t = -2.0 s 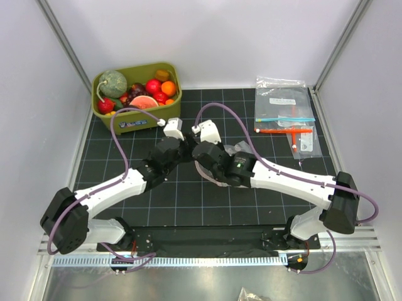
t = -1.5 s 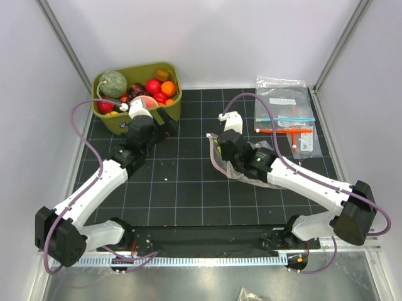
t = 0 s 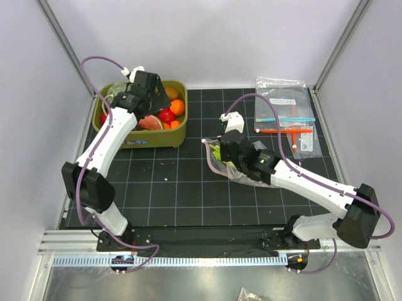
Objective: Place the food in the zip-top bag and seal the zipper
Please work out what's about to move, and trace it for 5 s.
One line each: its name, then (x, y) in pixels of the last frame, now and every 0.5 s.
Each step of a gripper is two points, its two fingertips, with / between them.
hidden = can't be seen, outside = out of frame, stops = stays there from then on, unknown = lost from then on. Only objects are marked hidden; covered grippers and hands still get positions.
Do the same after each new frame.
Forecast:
green celery stalk: (233, 162) (233, 162) (233, 162) (233, 162) (233, 161) (233, 160) (236, 160) (241, 159) stops
brown kiwi: (171, 93) (172, 94) (173, 95) (170, 96) (165, 98) (197, 135) (217, 146) (231, 159) hidden hidden hidden
robot's left gripper: (145, 113)/(165, 104) (156, 103)/(175, 95) (164, 97)/(176, 85) (166, 97)/(172, 89) (154, 92)/(160, 84) (194, 137)/(203, 135) (212, 143)/(222, 145) (223, 148)/(241, 155) (192, 129)/(215, 132) (151, 115)/(172, 107) (149, 129)/(165, 124)
robot's right gripper: (222, 146)/(222, 146) (222, 147)/(222, 147) (222, 147)/(222, 147) (222, 147)/(222, 147) (223, 145)/(223, 145) (223, 145)/(223, 145) (225, 145)/(225, 145) (235, 143)/(235, 143) stops

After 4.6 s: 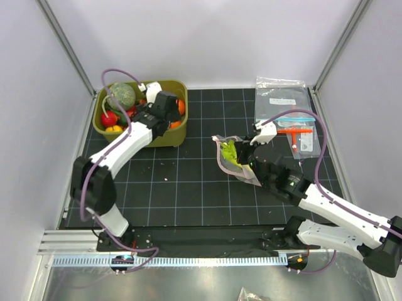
olive green fruit bin: (140, 114) (142, 117) (144, 121) stops
clear bag with pink zipper: (246, 161) (246, 161) (246, 161) (246, 161) (246, 161) (243, 163) (240, 165) (237, 167) (240, 164) stops
green celery stalk: (241, 160) (241, 160) (241, 160) (241, 160) (241, 160) (239, 162) (237, 165) (235, 167) (236, 164) stops
brown kiwi: hidden hidden hidden hidden hidden hidden hidden (254, 182) (259, 181) (262, 181) (263, 181)
watermelon slice: hidden hidden hidden hidden (194, 140) (203, 146) (213, 154) (224, 162) (235, 170) (240, 173) (242, 173)
robot's left gripper: (151, 121)/(172, 114) (150, 128)/(163, 124) (158, 123)/(167, 120) (168, 127)/(176, 125) (192, 148)/(199, 149) (206, 163)/(211, 166) (214, 162)/(218, 165) (215, 168)/(227, 171) (202, 156)/(214, 161) (157, 141)/(180, 137) (140, 117)/(164, 114)
robot's right gripper: (236, 142)/(236, 142) (236, 143)/(236, 143) (236, 143)/(236, 143) (235, 143)/(236, 143) (235, 143)/(236, 143) (239, 140)/(239, 139) (224, 146)/(224, 146) (219, 148)/(219, 148) (229, 142)/(229, 142) (233, 140)/(233, 140) (233, 140)/(234, 140)

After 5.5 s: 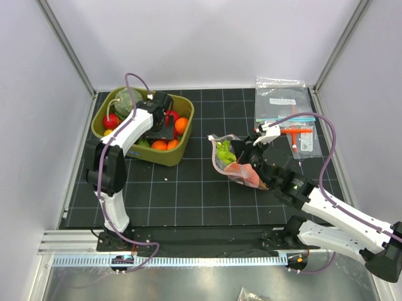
olive green fruit bin: (143, 125) (143, 126) (143, 127) (143, 129) (143, 131) (143, 132) (143, 132) (138, 134) stops
red apple: (168, 134) (167, 136) (166, 137) (166, 139) (166, 142) (166, 144) (166, 144) (161, 147) stops
robot's left gripper: (145, 141)/(166, 141) (157, 136)/(160, 136) (147, 128)/(167, 126) (148, 147)/(169, 146) (161, 148)/(165, 148) (161, 141)/(161, 141) (136, 137)/(158, 134) (137, 148)/(150, 146) (144, 133)/(145, 133) (136, 139)/(156, 132) (124, 144)/(147, 141)

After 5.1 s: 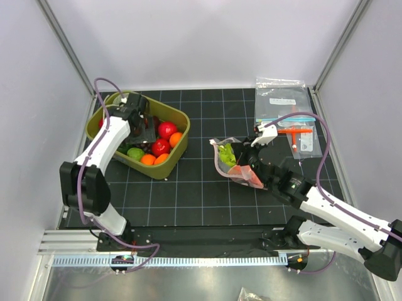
clear bag with pink zipper: (242, 164) (241, 165) (243, 167) (245, 167) (246, 169) (242, 161) (238, 158) (237, 157) (234, 156) (230, 154) (226, 148)
green celery stalk: (239, 166) (239, 167) (240, 168) (241, 169) (243, 171) (239, 162) (235, 160) (234, 159) (231, 158) (227, 154) (224, 148)
brown kiwi: hidden hidden (265, 184) hidden hidden (264, 178) (259, 175) (257, 174) (254, 173) (248, 169) (243, 163)
watermelon slice: (246, 175) (244, 176) (246, 177) (249, 178) (251, 179) (241, 170) (236, 167) (234, 166) (230, 165) (225, 161) (221, 153)
red apple: (161, 147) (161, 147) (161, 147) (161, 147) (161, 147) (161, 147) (159, 148) (160, 144) (172, 136) (197, 132) (209, 136)
robot's left gripper: (127, 147)/(149, 144) (142, 141)/(165, 140) (144, 141)/(167, 141) (144, 140)/(166, 138) (155, 140)/(175, 136) (151, 146)/(172, 142) (147, 155)/(167, 152) (152, 151)/(169, 150) (160, 139)/(177, 136) (197, 140)/(210, 139) (207, 139)/(222, 139)
robot's right gripper: (233, 143)/(233, 143) (228, 147)/(228, 147) (232, 150)/(232, 150) (233, 145)/(233, 145) (232, 153)/(232, 153) (224, 132)/(224, 132) (224, 130)/(224, 130) (223, 129)/(223, 129) (216, 129)/(216, 129) (211, 125)/(211, 124) (215, 116)/(215, 116)

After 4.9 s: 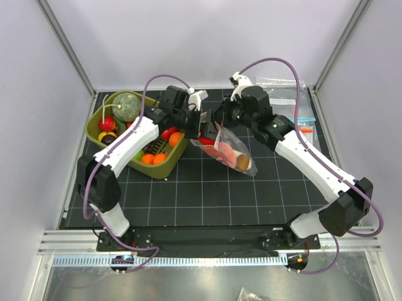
clear bag with pink zipper: (225, 148) (233, 145) (233, 144) (233, 138) (228, 134) (223, 131) (224, 132) (223, 140) (218, 148) (220, 148) (224, 144)
green celery stalk: (224, 148) (230, 144) (229, 144) (229, 136) (221, 132) (215, 131) (216, 130) (214, 138) (207, 146) (208, 146) (211, 141)
brown kiwi: (242, 162) (252, 164) (252, 163) (250, 160) (241, 157) (229, 157) (225, 160) (223, 174) (219, 186) (221, 183) (222, 169)
watermelon slice: (220, 153) (230, 155) (230, 154) (232, 148) (230, 144) (226, 141) (227, 142) (224, 154) (219, 163) (220, 161) (222, 152)
red apple: (207, 136) (227, 133) (233, 136) (234, 134) (229, 130) (223, 129) (224, 132) (221, 144) (214, 154) (214, 150) (216, 137)
robot's left gripper: (206, 140)/(221, 140) (200, 134)/(217, 135) (202, 137)/(204, 137) (211, 127)/(211, 127) (223, 105)/(223, 105) (225, 106)/(225, 106) (215, 105)/(225, 97) (202, 95)/(208, 96) (214, 91)/(210, 103) (218, 106)/(215, 109) (221, 113)/(221, 113)
robot's right gripper: (213, 116)/(213, 116) (222, 116)/(222, 116) (223, 116)/(223, 116) (224, 116)/(224, 116) (222, 114)/(223, 114) (214, 117)/(227, 115) (227, 120)/(227, 120) (223, 129)/(224, 129) (215, 134)/(215, 134) (214, 131)/(214, 131) (219, 126)/(226, 120)

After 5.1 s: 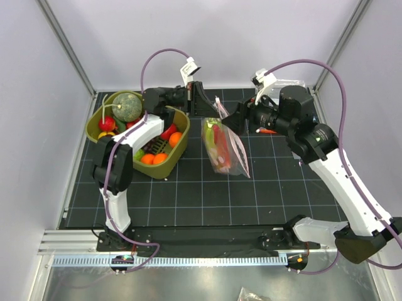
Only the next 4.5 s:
clear bag with pink zipper: (225, 143) (224, 148) (224, 147) (224, 148) (224, 151) (226, 150) (226, 148) (219, 141) stops
green celery stalk: (212, 139) (209, 144) (211, 142) (210, 144) (209, 149) (210, 149) (211, 145) (205, 140) (203, 138) (202, 136)
watermelon slice: (223, 149) (220, 154) (221, 151) (221, 153) (220, 157) (222, 158) (224, 155) (220, 150) stops
red apple: (217, 133) (212, 140) (212, 137) (211, 139) (207, 144) (202, 147) (204, 146) (202, 145) stops
robot's left gripper: (221, 114)/(221, 114) (220, 119)/(220, 119) (219, 121)/(219, 121) (220, 122)/(220, 122) (220, 122)/(220, 122) (221, 119)/(218, 121) (218, 117)/(218, 117) (206, 109)/(206, 109) (200, 105)/(200, 105) (199, 104)/(199, 104)
robot's right gripper: (223, 120)/(235, 112) (218, 106)/(229, 102) (218, 102)/(229, 99) (213, 106)/(221, 103) (217, 109)/(217, 109) (217, 112)/(217, 112) (218, 115)/(219, 115) (231, 134)/(232, 133) (247, 152)/(247, 152) (231, 141)/(244, 134)

